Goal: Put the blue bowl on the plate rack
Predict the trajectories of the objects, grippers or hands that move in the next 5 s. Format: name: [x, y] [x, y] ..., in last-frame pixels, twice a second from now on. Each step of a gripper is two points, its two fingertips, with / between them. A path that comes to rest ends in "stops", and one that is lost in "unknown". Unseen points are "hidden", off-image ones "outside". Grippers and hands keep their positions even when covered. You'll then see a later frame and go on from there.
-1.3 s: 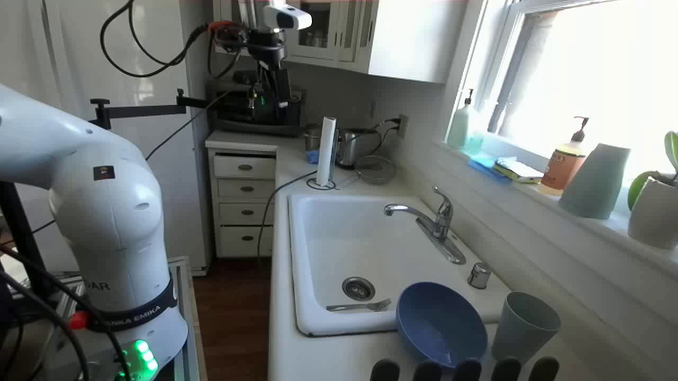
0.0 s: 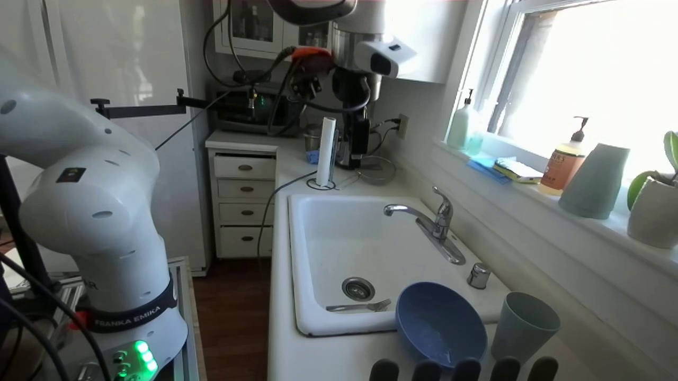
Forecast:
blue bowl: [442, 326] [442, 326] [442, 326] [442, 326] [442, 326] [442, 326] [444, 327] [446, 321] [453, 292] [461, 267] [490, 306]
black robot gripper: [357, 157]/[355, 147] [367, 189]/[368, 179] [381, 223]/[384, 212] [417, 259]/[412, 254] [448, 290]/[436, 288] [459, 301]/[446, 297] [457, 297]/[447, 294] [456, 288]/[450, 285] [465, 257]/[459, 252] [477, 230]/[471, 224] [519, 261]/[511, 254]

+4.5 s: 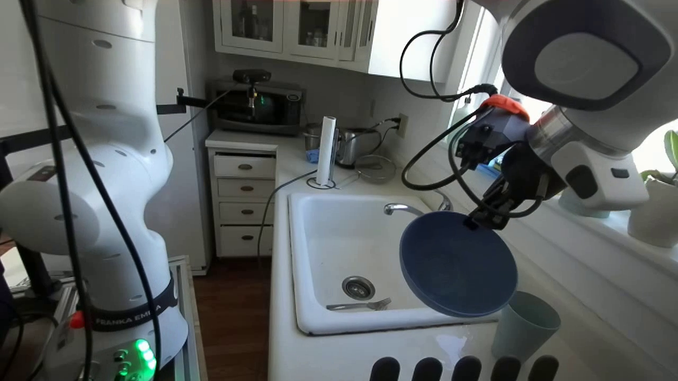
blue bowl: [459, 265] [489, 304] [502, 331] [517, 356] [526, 359] [530, 362] [547, 373] [567, 377] [582, 379] stops
black robot gripper: [474, 228]/[468, 222] [519, 259]/[511, 252] [515, 290]/[508, 282] [517, 317]/[510, 308] [527, 319]/[520, 311] [534, 325]/[527, 317] [558, 346]/[551, 338] [584, 364]/[575, 355] [600, 376]/[591, 368] [617, 380]/[590, 369] [633, 380]/[601, 371]

